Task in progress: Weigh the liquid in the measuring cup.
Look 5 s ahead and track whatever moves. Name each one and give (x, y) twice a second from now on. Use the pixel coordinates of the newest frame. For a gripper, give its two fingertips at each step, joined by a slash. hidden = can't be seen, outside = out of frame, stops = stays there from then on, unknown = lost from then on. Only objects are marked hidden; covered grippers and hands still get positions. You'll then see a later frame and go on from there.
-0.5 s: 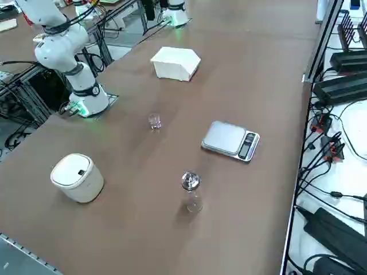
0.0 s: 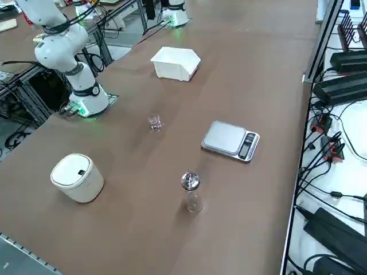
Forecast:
gripper: (154, 20)/(167, 9) (161, 22)/(179, 14) (168, 40)/(188, 37) (167, 64)/(187, 66) (167, 80)/(185, 86) (165, 88)/(182, 96) (160, 97)/(176, 107) (157, 107)/(171, 116) (154, 113)/(167, 122) (150, 119)/(162, 128) (149, 120)/(160, 128)

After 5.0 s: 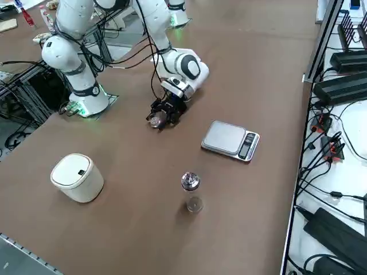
small clear measuring cup: (155, 122) (167, 117) (180, 113) (203, 122) (217, 128) (221, 130) stops
gripper: (149, 120)/(160, 128) (150, 121)/(159, 127) (171, 115)/(182, 119) (195, 118)/(209, 120) (213, 131)/(226, 133) (216, 133)/(230, 135) (212, 130)/(233, 134) (215, 106)/(234, 110) (215, 70)/(232, 72) (201, 45)/(215, 43) (187, 41)/(199, 32)

